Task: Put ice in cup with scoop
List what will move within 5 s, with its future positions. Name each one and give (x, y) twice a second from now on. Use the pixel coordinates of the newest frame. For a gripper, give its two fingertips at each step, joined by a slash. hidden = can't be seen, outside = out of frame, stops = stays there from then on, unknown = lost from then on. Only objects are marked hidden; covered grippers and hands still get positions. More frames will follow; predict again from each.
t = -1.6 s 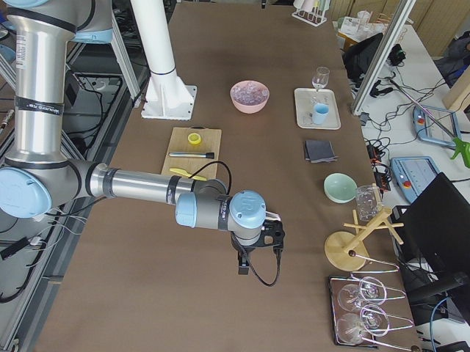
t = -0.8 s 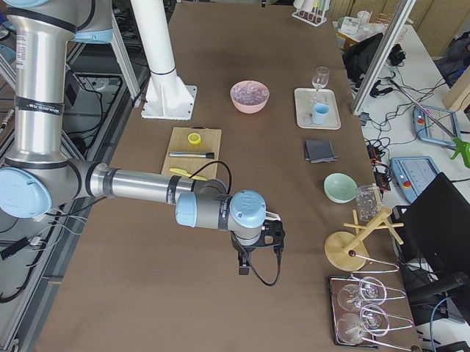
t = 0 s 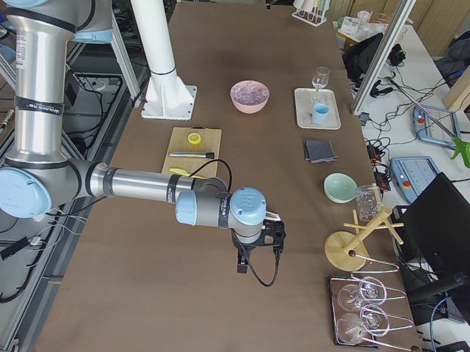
robot's left gripper: (271, 3)/(269, 9) (273, 12)/(267, 18) (279, 25)/(270, 30) (278, 37)/(266, 40) (275, 46)/(261, 48) (265, 62)/(250, 62) (264, 76)/(250, 74) (263, 80)/(249, 77) (259, 84)/(245, 81) (257, 88)/(242, 86) (257, 89)/(242, 87)
robot's right gripper: (246, 239)/(243, 266) (250, 222)/(246, 248) (257, 206)/(255, 230) (254, 202)/(251, 224) (244, 207)/(241, 230) (246, 207)/(242, 229) (243, 204)/(240, 225) (239, 202)/(237, 221) (232, 209)/(231, 227) (230, 214)/(229, 229) (230, 215)/(230, 227)

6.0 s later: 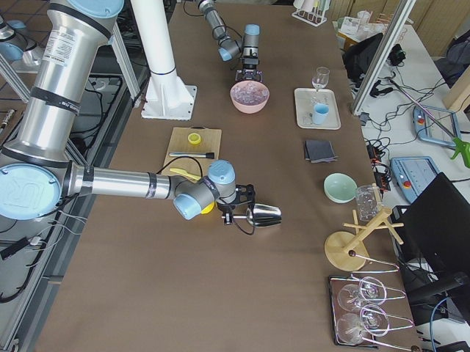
metal ice scoop: (257, 216) (262, 186) (268, 156) (268, 131) (259, 116) (250, 101) (245, 92) (246, 93) stops
robot's right gripper: (230, 216)/(230, 220) (236, 195)/(237, 200) (242, 169)/(245, 173) (249, 139)/(253, 142) (248, 107)/(252, 109) (242, 102)/(246, 103) (238, 98)/(243, 98) (244, 91)/(248, 92) (248, 91)/(253, 91) (246, 94)/(250, 94) (246, 96)/(250, 96)

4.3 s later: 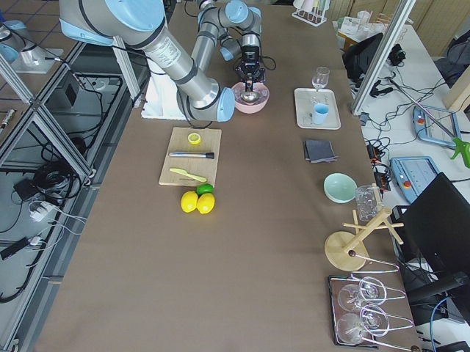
metal ice scoop: (250, 95) (248, 96) (248, 97) (248, 98) (249, 99) (251, 100) (252, 101) (253, 101) (255, 99) (257, 98) (260, 98)
robot's right gripper: (247, 93)/(251, 93) (245, 95)/(250, 95) (246, 97)/(250, 97) (246, 105)/(251, 104) (243, 112)/(247, 112) (241, 116)/(245, 116) (243, 118)/(247, 118) stops

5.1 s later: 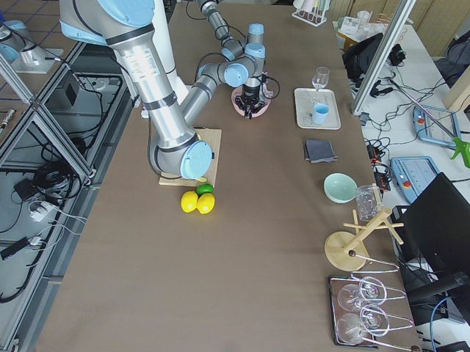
metal ice scoop: (261, 98) (271, 103) (281, 109) (296, 131) (313, 155) (324, 146) (328, 130) (326, 119) (320, 114) (315, 109) (312, 109)
clear ice cube: (268, 93) (278, 97) (288, 101) (305, 124) (324, 149) (334, 141) (337, 125) (334, 116) (325, 123) (315, 130) (315, 131)
robot's left gripper: (262, 92)/(246, 92) (261, 92)/(245, 91) (259, 88)/(244, 87) (259, 79)/(244, 77) (265, 58)/(251, 58) (274, 34)/(265, 38) (280, 14)/(276, 21) outside/(279, 4) outside outside outside/(278, 1)
robot's right gripper: (246, 117)/(250, 118) (250, 115)/(254, 116) (262, 127)/(266, 129) (278, 152)/(282, 155) (289, 176)/(293, 179) (300, 165)/(304, 168) (304, 142)/(308, 145) (303, 133)/(306, 135) (301, 124)/(304, 126) (296, 119)/(300, 121) (293, 119)/(296, 121)

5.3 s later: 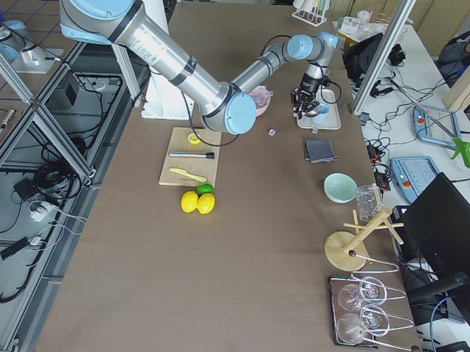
metal ice scoop: (311, 109) (311, 109) (312, 108) (313, 108) (314, 106) (315, 105) (316, 105) (310, 108) (304, 112) (294, 142) (282, 180)
robot's right gripper: (294, 117)/(298, 119) (296, 116)/(300, 118) (297, 115)/(301, 117) (299, 112)/(303, 114) (301, 109)/(305, 111) (303, 109)/(307, 111) (305, 108)/(309, 109) (305, 106)/(309, 108) (291, 115)/(296, 117) (269, 142)/(271, 145) (247, 188)/(248, 193)

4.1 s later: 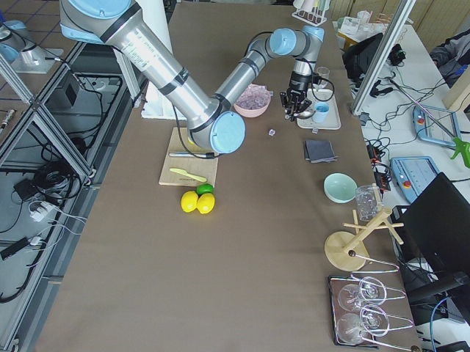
metal ice scoop: (303, 113) (291, 151) (279, 190) (268, 225) (264, 230) (260, 235) stops
robot's left gripper: outside/(278, 1) outside/(277, 1) outside/(275, 4) (275, 1)/(274, 7) (275, 0)/(274, 7) outside/(274, 6) (275, 2)/(274, 8) (274, 4)/(272, 11) stops
robot's right gripper: (287, 121)/(291, 122) (263, 153)/(265, 156) (244, 198)/(244, 202) (237, 223)/(237, 228) (235, 229)/(235, 239) (237, 222)/(237, 244) (245, 219)/(246, 241) (252, 216)/(252, 239) (250, 224)/(248, 249) stops

